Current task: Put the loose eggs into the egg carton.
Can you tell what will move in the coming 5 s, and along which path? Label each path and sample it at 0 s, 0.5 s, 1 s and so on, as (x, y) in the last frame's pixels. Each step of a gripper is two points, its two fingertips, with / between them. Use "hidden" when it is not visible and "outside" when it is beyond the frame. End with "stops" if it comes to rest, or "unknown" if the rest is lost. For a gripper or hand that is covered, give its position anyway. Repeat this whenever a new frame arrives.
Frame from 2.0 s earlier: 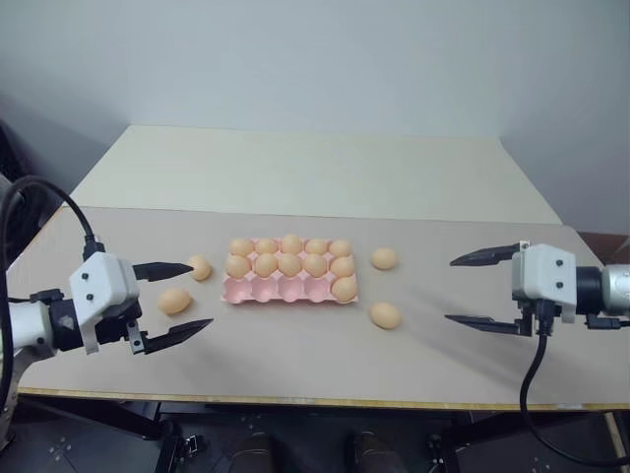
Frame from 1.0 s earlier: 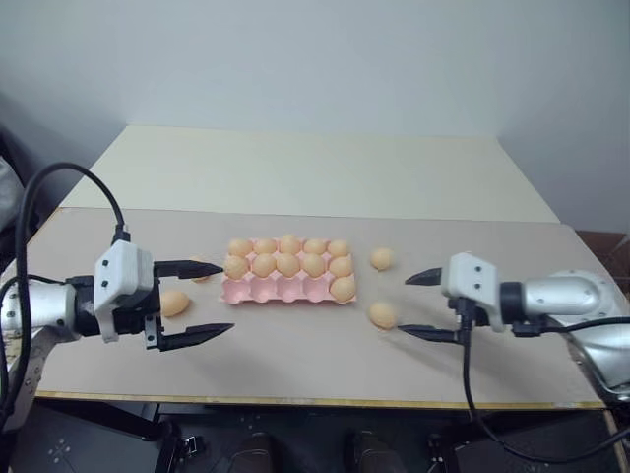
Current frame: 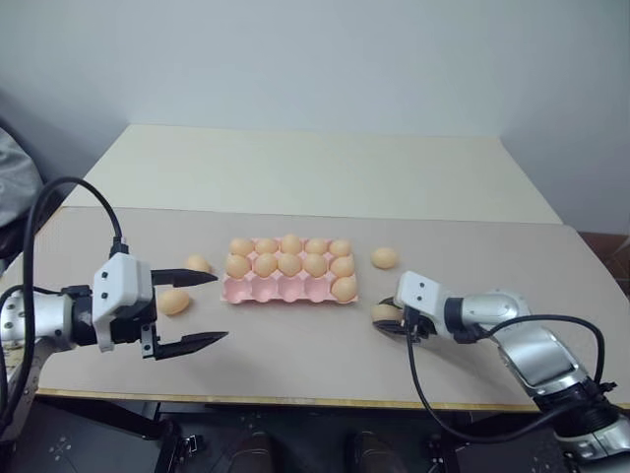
light brown egg: (387, 315) (351, 271) (330, 277) (319, 282) (312, 286) stops
light brown egg: (385, 258) (381, 257) hidden hidden (378, 255) (376, 255) (377, 254) (375, 254) (379, 247) (306, 251) (288, 273)
light brown egg: (173, 302) (169, 302) (168, 303) (168, 303) (166, 303) (165, 305) stops
left gripper: (219, 278)/(229, 332) (194, 286)/(208, 336) (197, 283)/(211, 335) (201, 277)/(216, 331) (206, 270)/(220, 323) (212, 270)/(224, 323) (212, 278)/(224, 330) (212, 281)/(224, 332) (208, 281)/(219, 332) (171, 285)/(188, 333) (163, 289)/(181, 336)
right gripper: (379, 303)/(372, 323) (345, 256)/(336, 279) (358, 261)/(348, 290) (391, 264)/(379, 302) (433, 266)/(418, 309) (424, 250)/(405, 289) (375, 227)/(356, 256) (374, 239)/(355, 264) (373, 238)/(361, 254) (296, 236)/(285, 256) (285, 248)/(272, 279)

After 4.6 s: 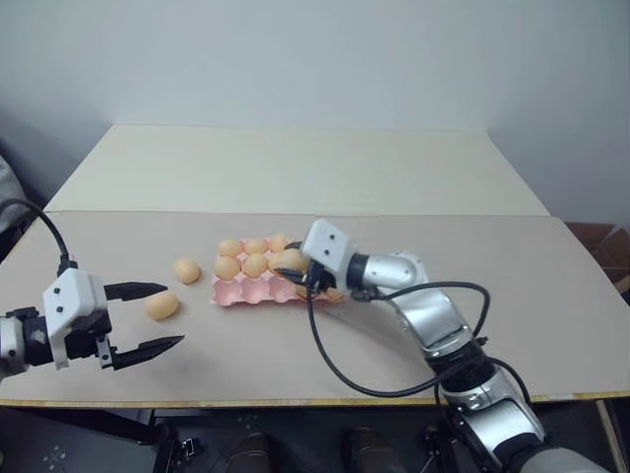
light brown egg: (293, 262) (286, 276) (282, 287) stops
light brown egg: (161, 305) (161, 305) (162, 305) (163, 305) (164, 305) (165, 306) (177, 303) (227, 270) (242, 279) (257, 289) (258, 289)
left gripper: (168, 288)/(185, 336) (161, 289)/(180, 337) (152, 291)/(172, 338) (151, 289)/(176, 327) (150, 287)/(179, 317) (166, 287)/(192, 309) (190, 289)/(203, 304) (245, 257)/(254, 276) (235, 257)/(248, 285) (225, 256)/(242, 295) (166, 270)/(192, 306)
right gripper: (285, 247)/(274, 269) (286, 248)/(271, 281) (298, 251)/(281, 293) (336, 265)/(323, 310) (374, 279)/(365, 328) (391, 284)/(382, 332) (391, 287)/(381, 336) (389, 287)/(377, 335) (389, 286)/(377, 337) (389, 286)/(377, 338) (384, 284)/(376, 338)

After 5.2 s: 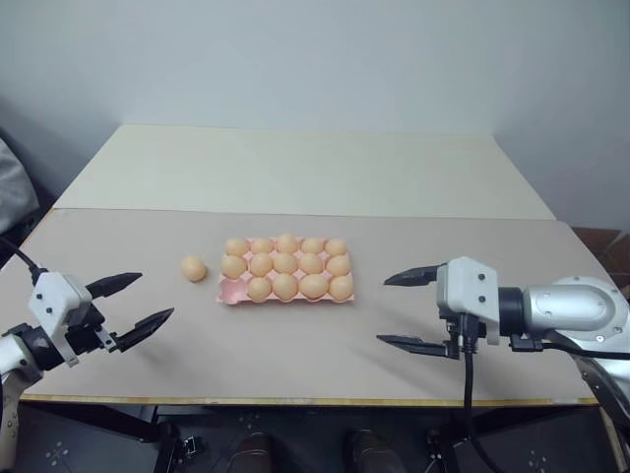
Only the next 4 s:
light brown egg: (194, 268) (198, 267) (198, 268) (198, 269) (198, 272) (210, 270) (226, 282) (232, 290) (230, 290)
left gripper: (143, 274)/(174, 308) (142, 253)/(177, 277) (167, 254)/(195, 274) (193, 255)/(213, 271) (211, 258)/(224, 274) (230, 257)/(239, 279) (241, 255)/(250, 286) (220, 243)/(233, 283) (175, 250)/(193, 295)
right gripper: (383, 283)/(376, 336) (384, 282)/(376, 334) (388, 281)/(379, 333) (392, 280)/(381, 332) (394, 280)/(382, 331) (395, 281)/(380, 330) (395, 280)/(380, 330) (397, 277)/(381, 327) (402, 276)/(390, 328)

